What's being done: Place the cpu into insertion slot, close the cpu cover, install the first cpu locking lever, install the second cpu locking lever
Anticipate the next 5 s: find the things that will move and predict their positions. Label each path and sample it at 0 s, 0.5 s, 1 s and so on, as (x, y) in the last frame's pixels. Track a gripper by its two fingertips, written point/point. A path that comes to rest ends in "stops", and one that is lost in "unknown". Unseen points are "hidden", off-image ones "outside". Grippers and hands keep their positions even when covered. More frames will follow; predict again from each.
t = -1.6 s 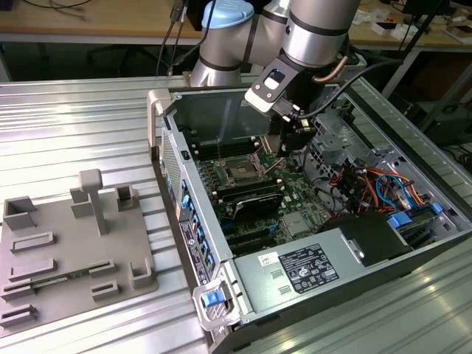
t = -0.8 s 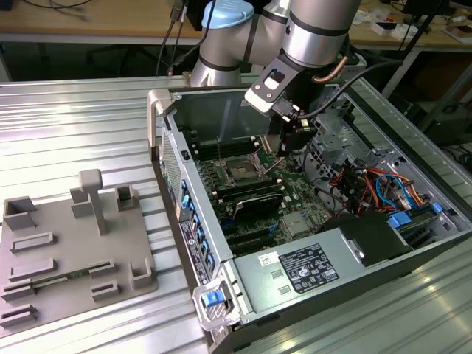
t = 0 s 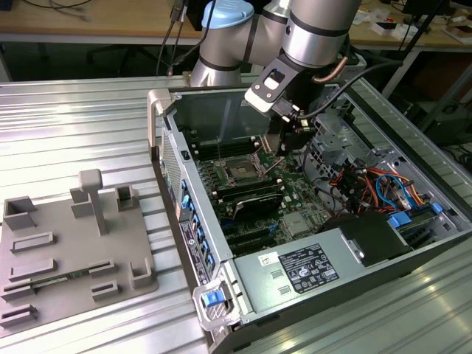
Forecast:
square cpu chip: (274, 143) (274, 143) (274, 143) (274, 142) (270, 143) (265, 145) (261, 146) (257, 147) (254, 150) (251, 151) (249, 151)
gripper: (283, 151)/(275, 133) (282, 151)/(275, 133) (282, 151)/(275, 132) (282, 151)/(274, 132) (282, 150)/(274, 132) (278, 154)/(270, 135) (270, 154)/(262, 136) (265, 155)/(257, 137) (263, 157)/(254, 140) (260, 157)/(251, 140) (259, 158)/(250, 141)

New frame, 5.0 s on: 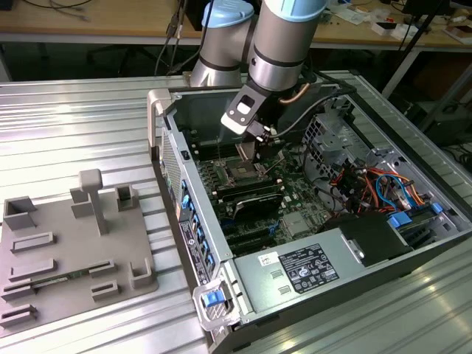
square cpu chip: (249, 151) (247, 153) (245, 156) (244, 158) (243, 161) (242, 164) stops
gripper: (259, 158)/(250, 141) (256, 160)/(247, 144) (254, 162)/(245, 145) (253, 165)/(244, 148) (251, 167)/(243, 151) (250, 172)/(242, 156) stops

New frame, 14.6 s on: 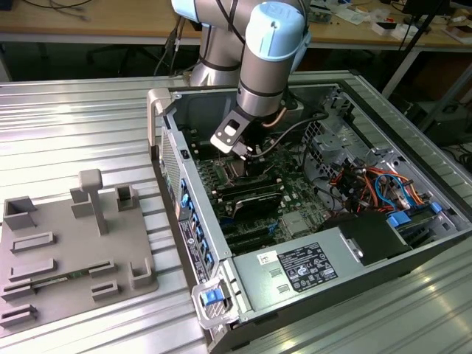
gripper: (249, 174)/(241, 155) (249, 174)/(241, 156) (250, 175)/(240, 154) (250, 173)/(241, 152) (251, 170)/(242, 150) (249, 162)/(246, 155) (248, 157)/(248, 157) (248, 157)/(248, 157) (248, 157)/(248, 156) (248, 157)/(248, 156) (249, 152)/(249, 152)

